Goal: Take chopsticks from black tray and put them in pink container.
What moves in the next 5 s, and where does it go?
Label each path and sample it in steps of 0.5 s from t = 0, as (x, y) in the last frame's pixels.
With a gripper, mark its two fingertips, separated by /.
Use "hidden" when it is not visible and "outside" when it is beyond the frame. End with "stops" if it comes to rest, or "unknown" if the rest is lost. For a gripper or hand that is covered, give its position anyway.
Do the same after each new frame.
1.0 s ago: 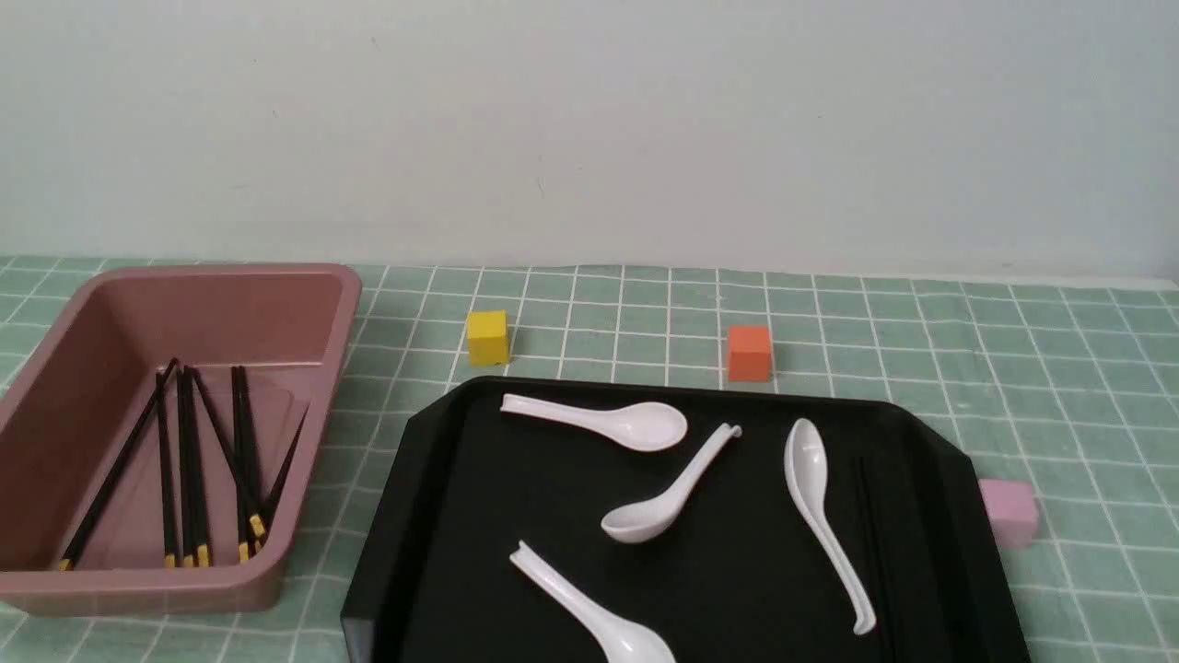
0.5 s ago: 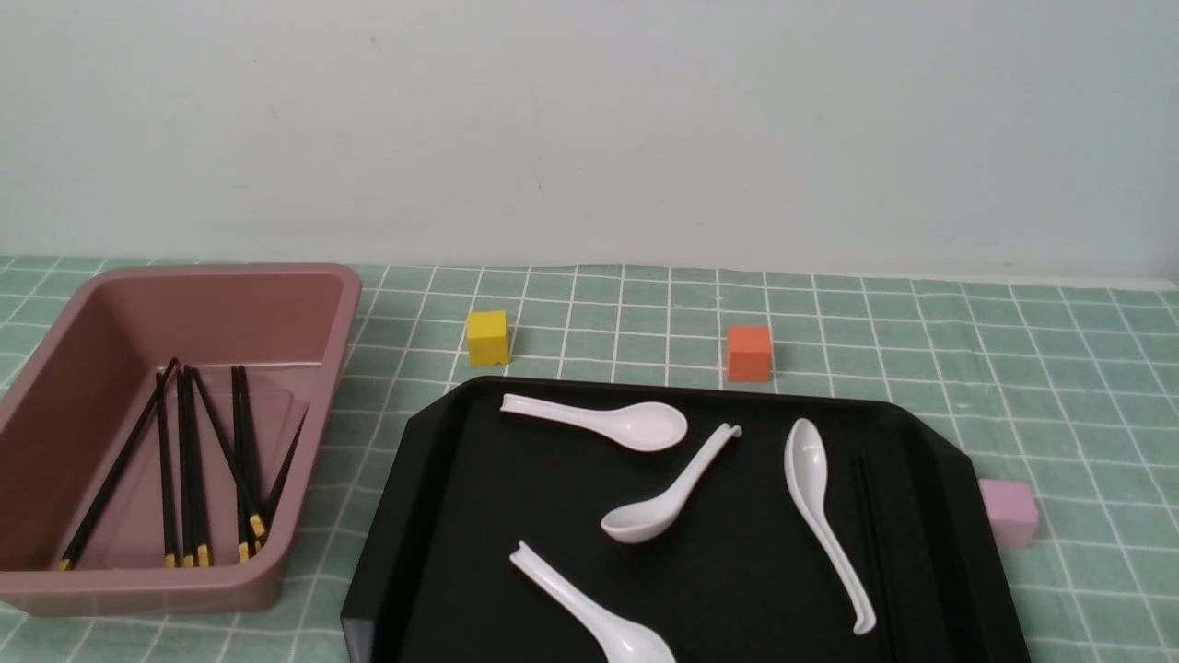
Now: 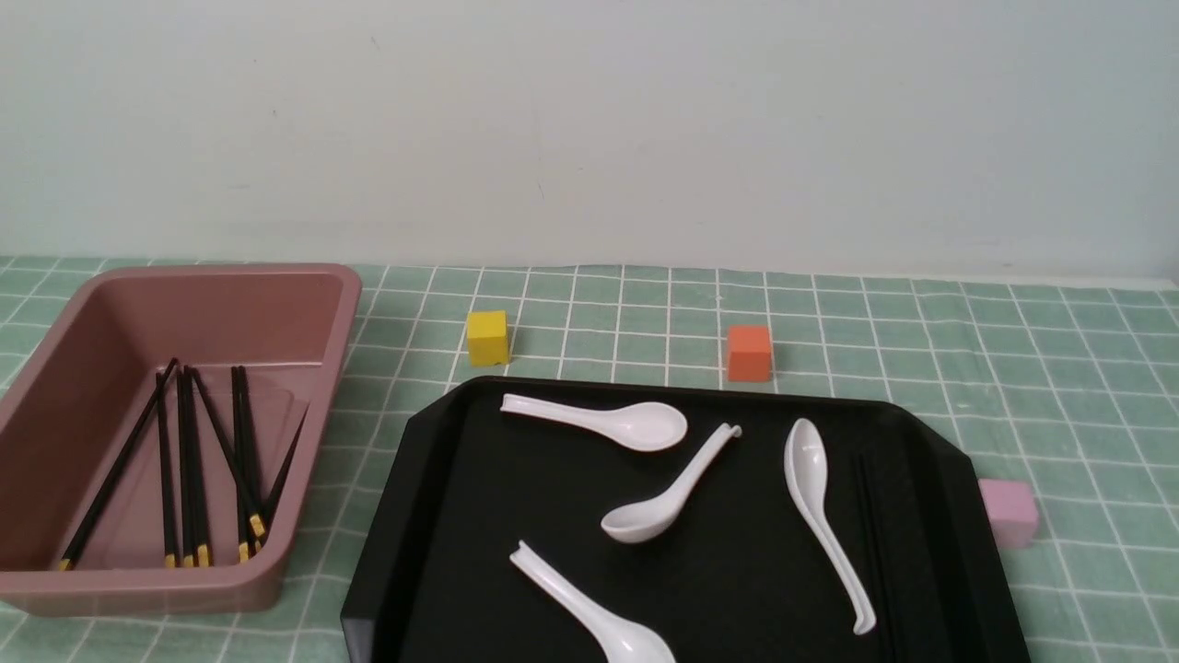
black chopstick: (877, 567) (877, 567) (877, 567) (877, 567) (877, 567) (877, 567) (877, 567) (809, 464) (725, 335) (555, 286) (255, 358)
robot's right gripper: outside outside outside outside outside outside outside outside (864, 498)/(885, 502) (484, 320)/(503, 322) (205, 435)/(228, 432)

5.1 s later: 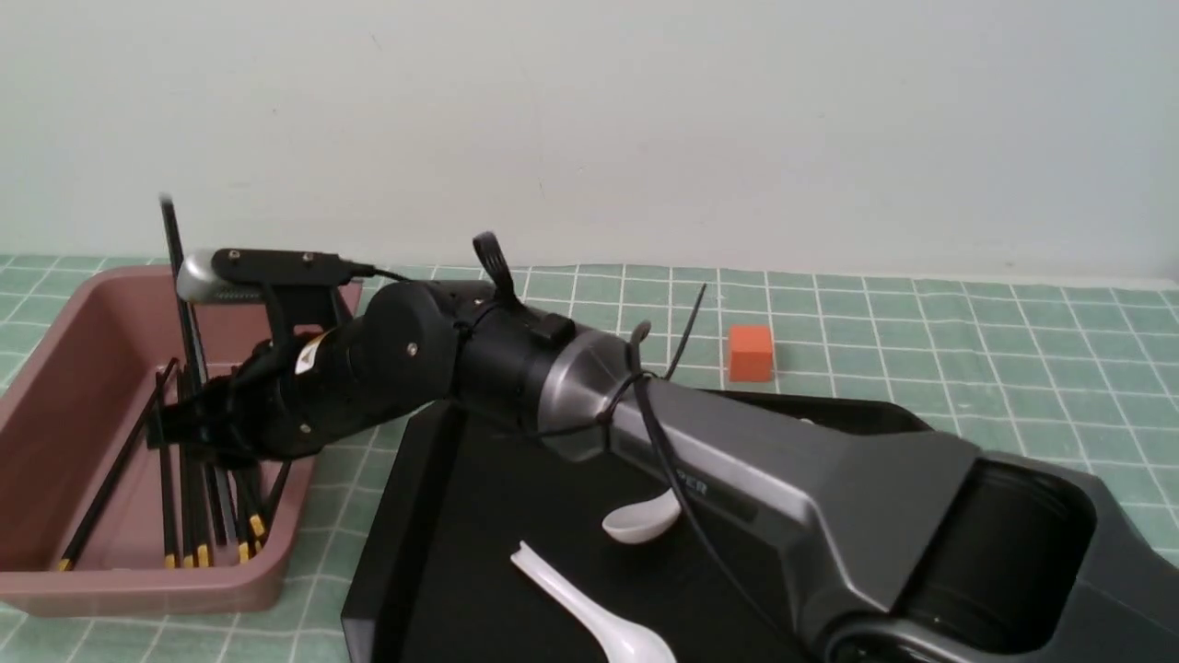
black chopstick: (195, 372) (215, 411) (234, 451) (220, 457) (179, 468) stops
robot's right gripper: (198, 439)/(229, 435) (259, 324)/(293, 315) (631, 64)/(631, 64) (1136, 524)/(1136, 524) (1121, 594)/(1122, 593) (1121, 592)/(1123, 588) outside outside outside stops

